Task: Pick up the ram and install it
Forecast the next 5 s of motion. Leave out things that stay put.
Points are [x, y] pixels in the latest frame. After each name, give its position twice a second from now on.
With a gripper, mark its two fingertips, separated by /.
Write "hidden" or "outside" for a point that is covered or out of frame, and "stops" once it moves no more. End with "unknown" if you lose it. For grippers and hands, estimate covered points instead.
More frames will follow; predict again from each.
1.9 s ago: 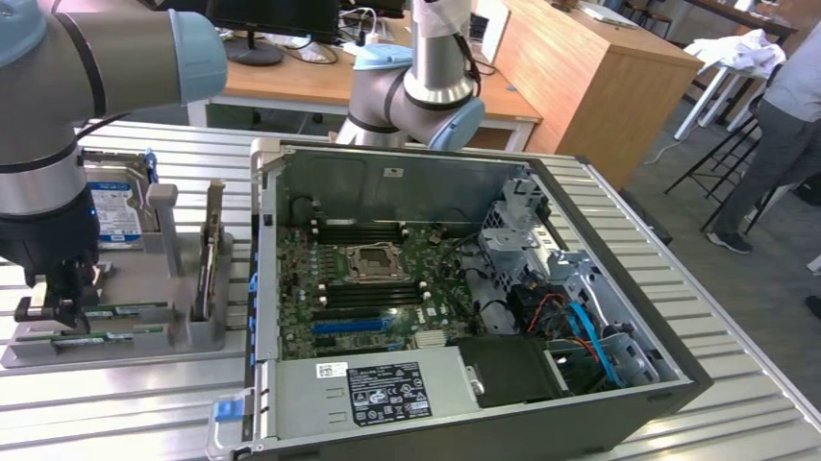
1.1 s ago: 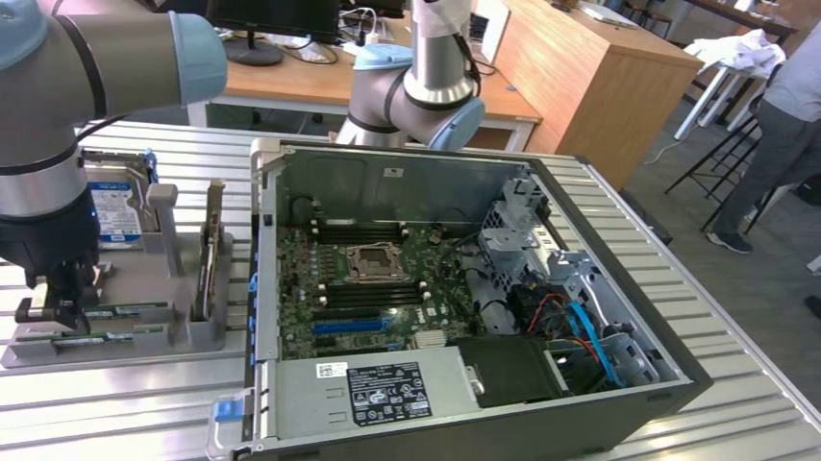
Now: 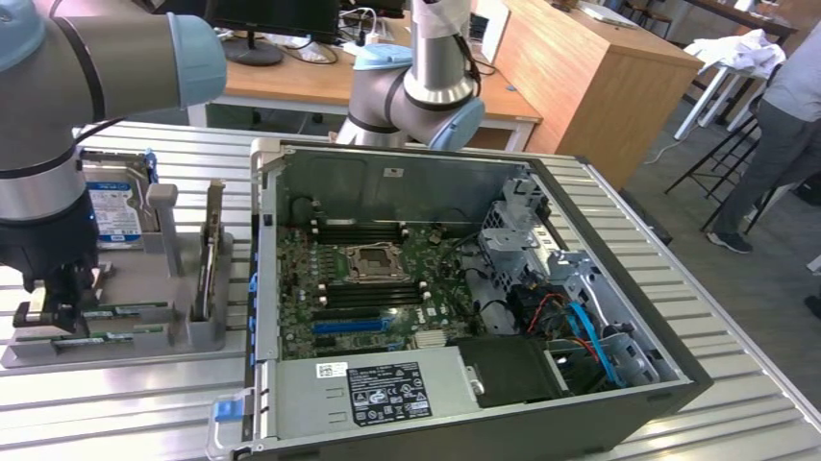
gripper: [86, 309]/[77, 335] [86, 309]/[77, 335] [87, 311]/[78, 337] [88, 314]/[80, 340] [88, 316]/[80, 342] [89, 316]/[81, 342] [95, 316]/[87, 341] [103, 315]/[96, 341] [111, 315]/[104, 340] stops

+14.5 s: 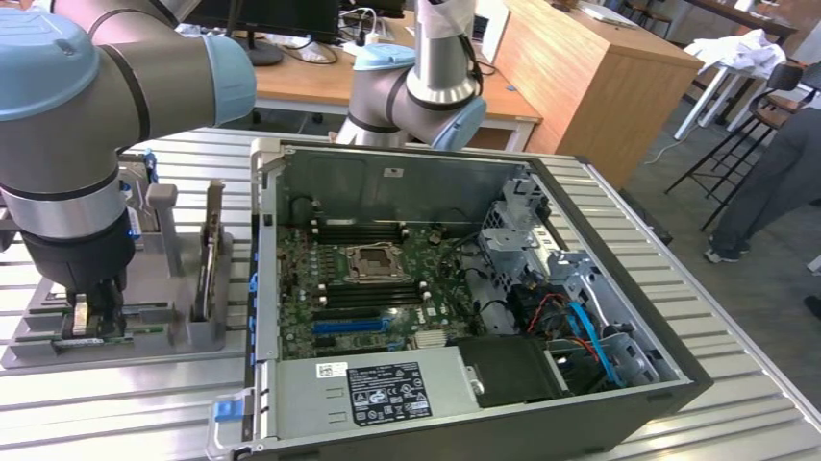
green RAM stick: [91, 341] [91, 341] [91, 341] [91, 341] [91, 340] [90, 337] [87, 330] [84, 324] [81, 316] [77, 309] [73, 298]
gripper: [114, 332]/[113, 333] [114, 332]/[113, 333] [114, 332]/[113, 333] [114, 332]/[113, 333] [113, 331]/[113, 332] [112, 327]/[111, 328] [110, 323]/[110, 324] [108, 317]/[107, 318] [105, 309]/[104, 311] [101, 301]/[100, 302] [97, 291]/[96, 292]

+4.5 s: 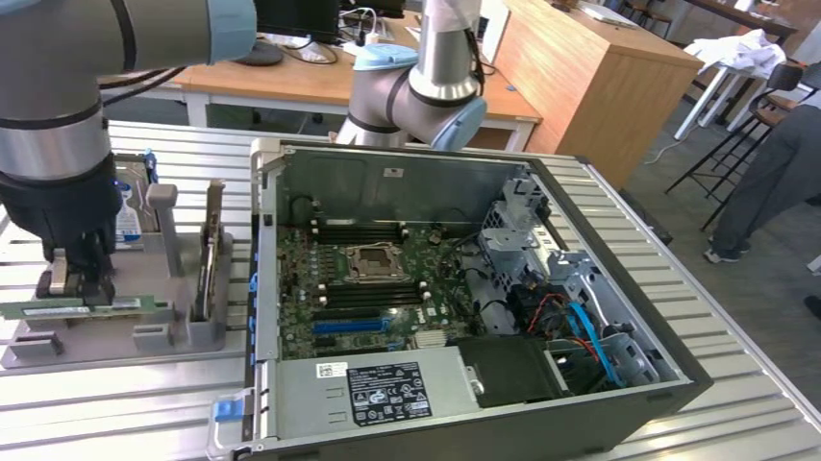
green RAM stick: [77, 309] [73, 298] [70, 287] [66, 276] [62, 265] [58, 255] [55, 244] [52, 236] [49, 228] [46, 221] [43, 213]
gripper: [101, 301]/[100, 302] [97, 291]/[96, 292] [93, 280]/[92, 282] [89, 270]/[88, 272] [84, 259]/[84, 261] [80, 248]/[79, 250] [75, 237]/[75, 238] [71, 227]/[70, 228] [67, 217]/[67, 219] [64, 209]/[63, 211] [61, 203]/[61, 204]

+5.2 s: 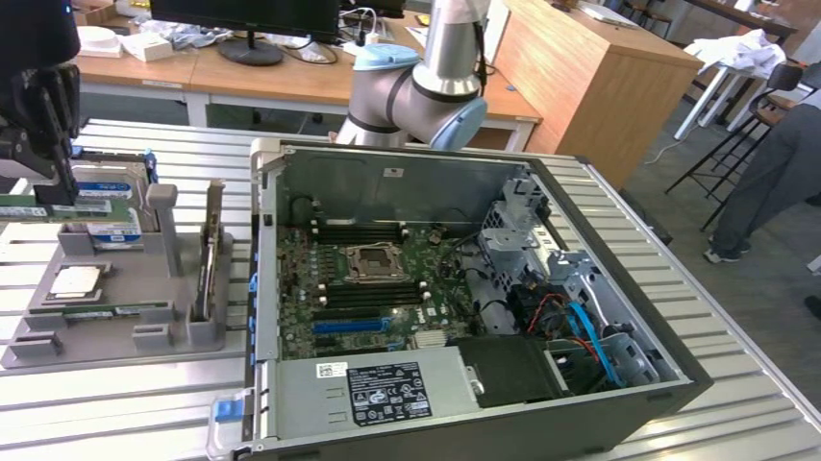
green RAM stick: [42, 210] [40, 203] [37, 196] [34, 190] [33, 187] [37, 187] [45, 187] [59, 187] [74, 187] [92, 188] [109, 189]
gripper: [60, 199]/[59, 201] [57, 192]/[56, 193] [54, 185]/[54, 187] [52, 178]/[51, 180] [51, 176]/[50, 178] [52, 176]/[51, 177] [63, 177]/[62, 178] [79, 177]/[78, 179] [98, 178]/[97, 179] [118, 179]/[117, 180] [138, 179]/[137, 181]

